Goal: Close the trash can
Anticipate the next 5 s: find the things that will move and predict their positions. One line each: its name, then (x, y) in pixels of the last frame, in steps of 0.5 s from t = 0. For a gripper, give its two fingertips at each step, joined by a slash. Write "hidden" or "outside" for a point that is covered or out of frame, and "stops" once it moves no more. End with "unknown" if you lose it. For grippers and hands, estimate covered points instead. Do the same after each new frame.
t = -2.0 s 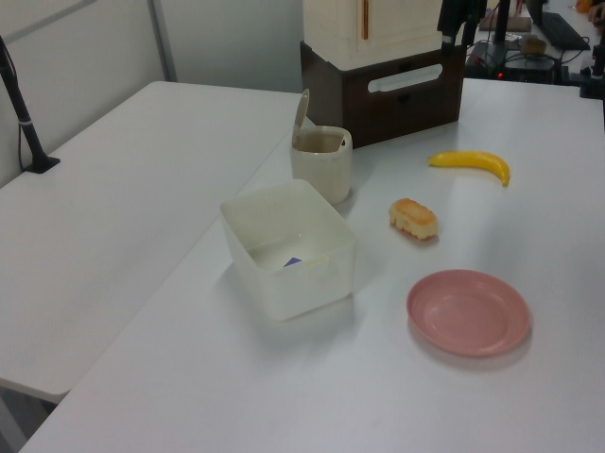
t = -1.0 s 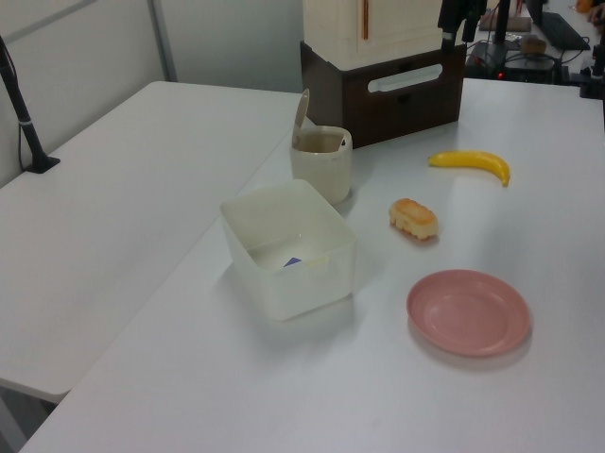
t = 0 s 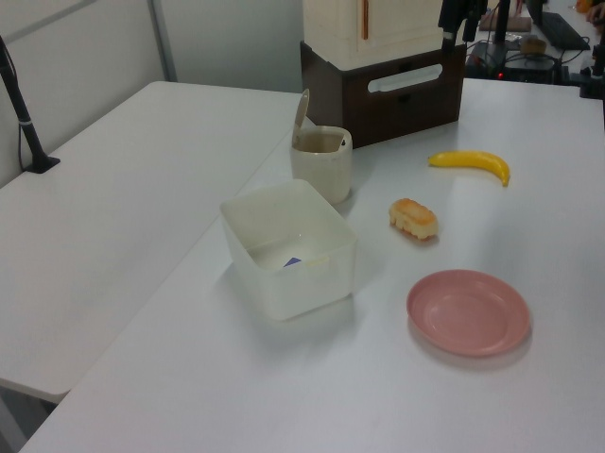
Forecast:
gripper: (468, 42)/(448, 52) (468, 41)/(448, 52) (468, 41)/(448, 52) (467, 45)/(447, 55) (433, 74)/(425, 78) (410, 73)/(410, 74) (354, 80)/(354, 80) (316, 80)/(316, 80) (297, 82)/(297, 82) (297, 90)/(296, 90) (298, 102)/(298, 102)

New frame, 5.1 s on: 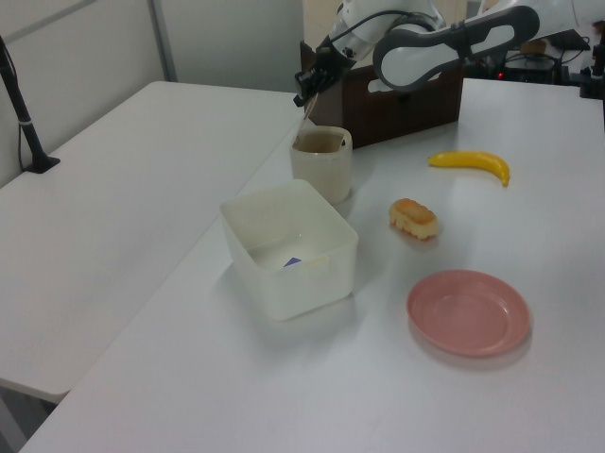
gripper: (299, 103)/(298, 103) (310, 107)/(309, 107) (325, 111)/(324, 111) (337, 122)/(337, 122) (343, 133)/(343, 133) (344, 134)/(344, 134) (344, 134)/(344, 134) (351, 108)/(351, 108) (386, 79)/(386, 79) (434, 60)/(434, 60) (463, 55)/(463, 55)

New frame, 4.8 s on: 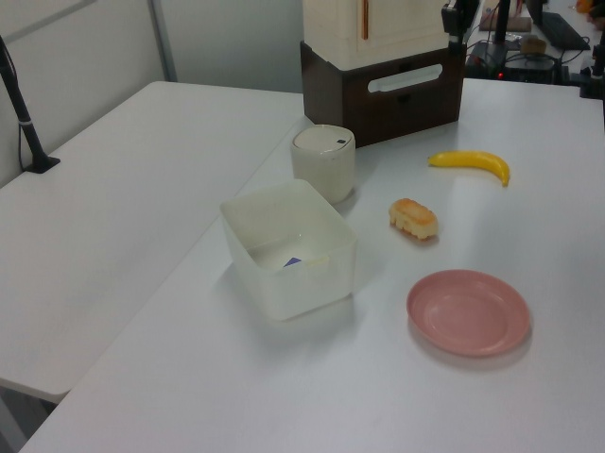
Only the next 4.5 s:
gripper: (455, 55)/(455, 55) (469, 46)/(469, 46) (467, 44)/(467, 44) (466, 34)/(466, 34) (472, 29)/(463, 34) (479, 22)/(473, 32) (483, 23)/(475, 34) (487, 23)/(464, 32) (477, 22)/(451, 29) (476, 24)/(450, 31)

